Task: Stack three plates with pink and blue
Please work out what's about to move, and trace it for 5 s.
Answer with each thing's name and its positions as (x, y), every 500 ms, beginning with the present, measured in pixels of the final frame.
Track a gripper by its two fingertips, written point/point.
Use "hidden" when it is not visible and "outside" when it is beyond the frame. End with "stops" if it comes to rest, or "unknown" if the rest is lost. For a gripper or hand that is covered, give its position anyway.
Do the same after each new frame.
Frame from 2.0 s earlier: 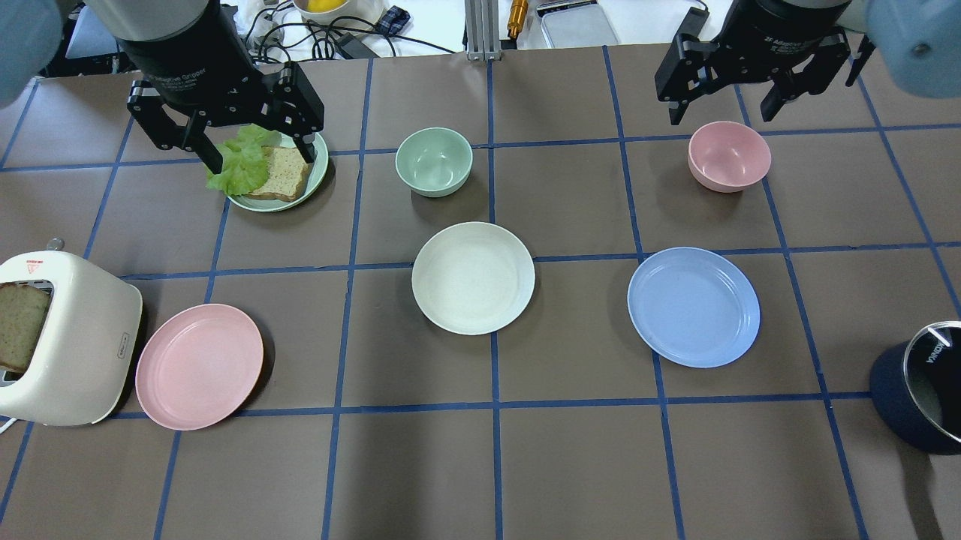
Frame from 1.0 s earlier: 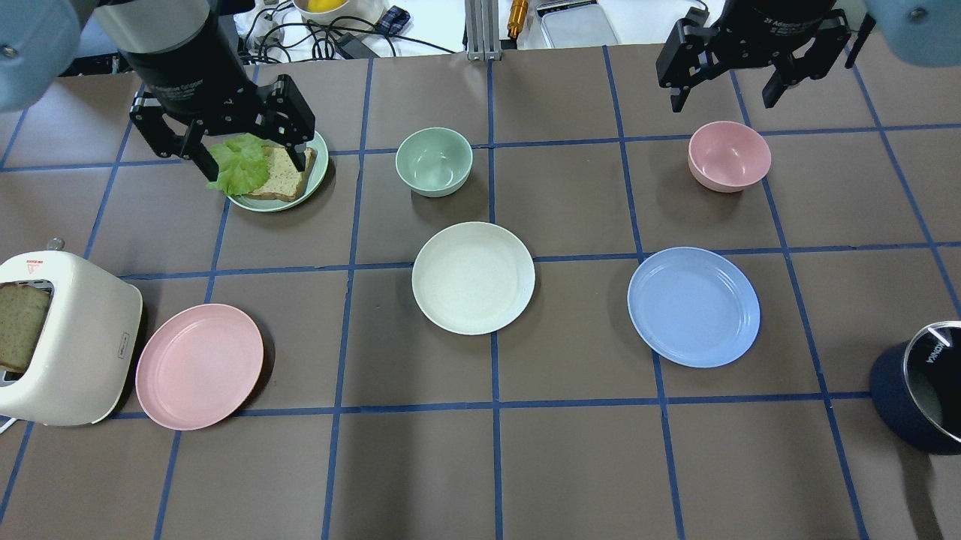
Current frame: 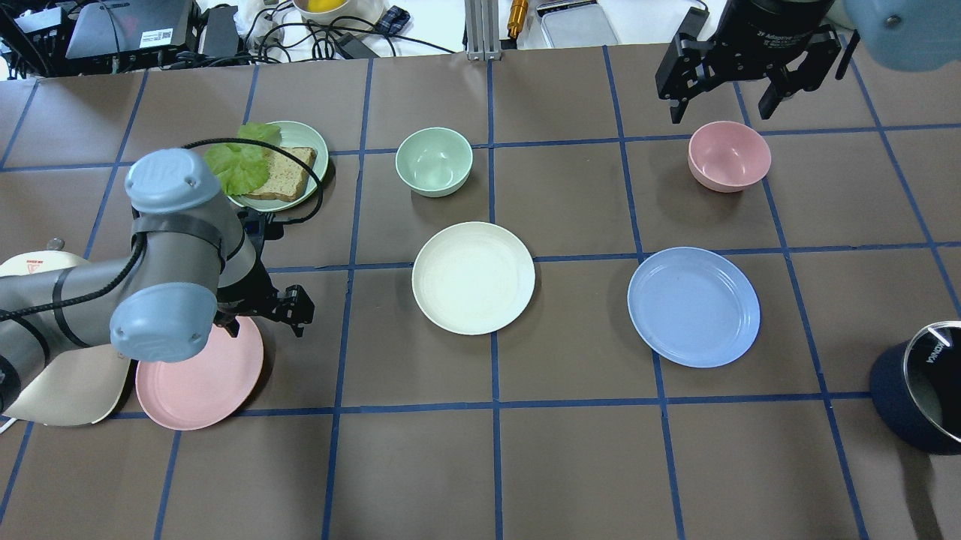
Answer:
pink plate: (200, 366) (200, 366) (200, 366) (200, 366) (199, 357) (220, 328) (279, 294) (362, 276) (444, 258) (464, 270) (471, 276)
robot's left gripper: (240, 331)/(299, 330) (241, 360)/(293, 361) (245, 368)/(280, 369) (256, 370)/(271, 371) (261, 365)/(263, 365) (272, 328)/(274, 328) (348, 270)/(351, 270) (446, 233)/(448, 233) (509, 236)/(511, 236) (519, 253)/(523, 252) (503, 233)/(541, 228)
robot's right gripper: (678, 117)/(759, 114) (713, 154)/(788, 155) (729, 218)/(798, 221) (736, 283)/(799, 285) (734, 307)/(794, 310) (723, 304)/(780, 305) (727, 307)/(781, 309) (735, 311)/(767, 312) (747, 314)/(752, 314) (756, 300)/(760, 300) (765, 284)/(768, 284)

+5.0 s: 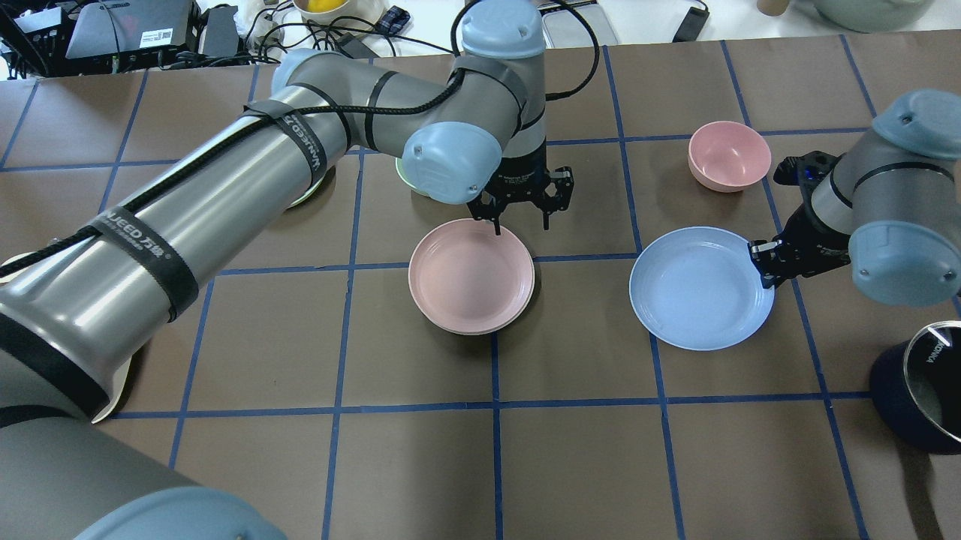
blue plate: (701, 288) (696, 280) (607, 269) (537, 272) (486, 272) (478, 273) stops
robot's left gripper: (500, 230)/(540, 225) (397, 167)/(463, 159) (282, 143)/(353, 134) (262, 180)/(333, 173) (254, 176)/(325, 167) (244, 156)/(318, 148) (244, 155)/(318, 147) (235, 154)/(310, 147) stops
robot's right gripper: (765, 283)/(768, 283) (749, 270)/(752, 271) (667, 275)/(670, 276) (588, 271)/(591, 272) (541, 283)/(544, 283) (533, 284)/(536, 285) (530, 283)/(537, 286) (546, 239)/(582, 249) (611, 185)/(673, 191) (624, 122)/(697, 129) (618, 143)/(694, 143)

